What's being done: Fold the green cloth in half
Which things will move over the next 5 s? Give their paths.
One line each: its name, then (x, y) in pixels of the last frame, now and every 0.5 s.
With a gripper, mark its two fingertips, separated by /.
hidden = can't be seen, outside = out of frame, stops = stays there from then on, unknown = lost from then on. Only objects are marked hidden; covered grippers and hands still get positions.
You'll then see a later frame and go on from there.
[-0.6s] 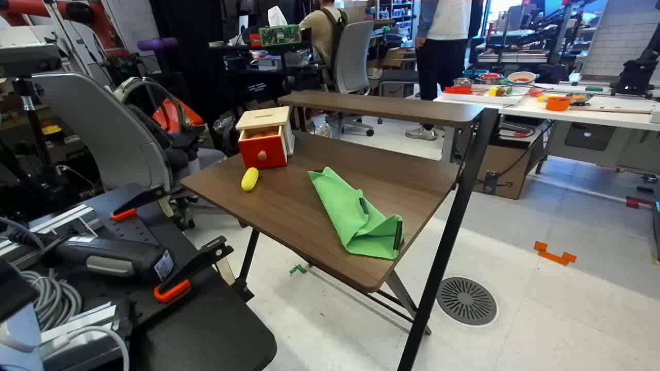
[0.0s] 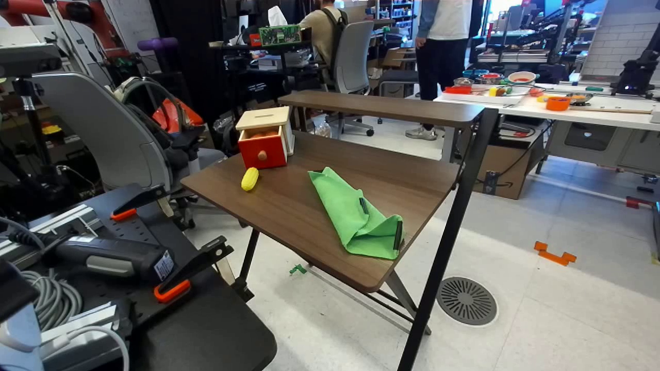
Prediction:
gripper: outside (306, 12)/(280, 14) (348, 128)/(320, 113) (384, 210)/(351, 184) (400, 269)/(366, 233) (405, 292)/(374, 255) (409, 280)/(386, 253) (404, 267)/(398, 260) (401, 267)/(401, 267) (416, 265)/(404, 250) (413, 248)/(390, 215)

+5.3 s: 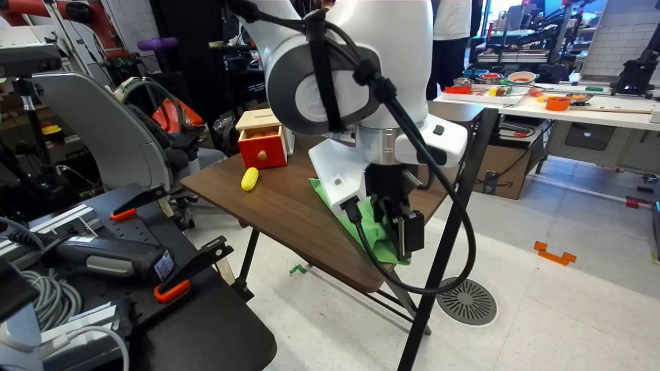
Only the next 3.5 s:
green cloth: (364, 222) (371, 224) (374, 214) (376, 202) (362, 186) (347, 190) (340, 197) (346, 202)
gripper: (402, 258)/(379, 223) (395, 265)/(384, 248) (395, 256)/(392, 251) (406, 203)/(403, 199) (374, 159)/(371, 157) (334, 170)/(332, 167) (320, 205)/(317, 203) (333, 208)/(321, 197)

